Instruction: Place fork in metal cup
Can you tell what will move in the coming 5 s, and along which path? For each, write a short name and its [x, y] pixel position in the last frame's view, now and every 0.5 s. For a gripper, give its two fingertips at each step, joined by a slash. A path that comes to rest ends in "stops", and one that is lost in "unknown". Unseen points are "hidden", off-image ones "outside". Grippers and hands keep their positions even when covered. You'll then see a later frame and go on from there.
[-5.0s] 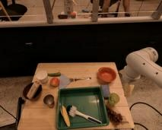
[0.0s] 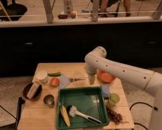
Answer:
robot's right gripper: [92, 85]/[86, 70] [91, 84]/[85, 70] [90, 83]/[84, 70] [90, 83]/[83, 70] [90, 83]/[82, 70] [90, 83]/[82, 71] [89, 83]/[81, 72] [89, 84]/[81, 73] stops

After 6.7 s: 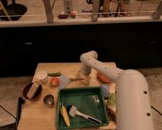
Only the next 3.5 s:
robot's right gripper: [87, 85]/[79, 74] [86, 85]/[77, 75] [83, 84]/[78, 78] [80, 81]/[80, 80] [81, 81]/[80, 80] [81, 81]/[80, 80] [81, 81]/[80, 80] [81, 77]/[80, 77]

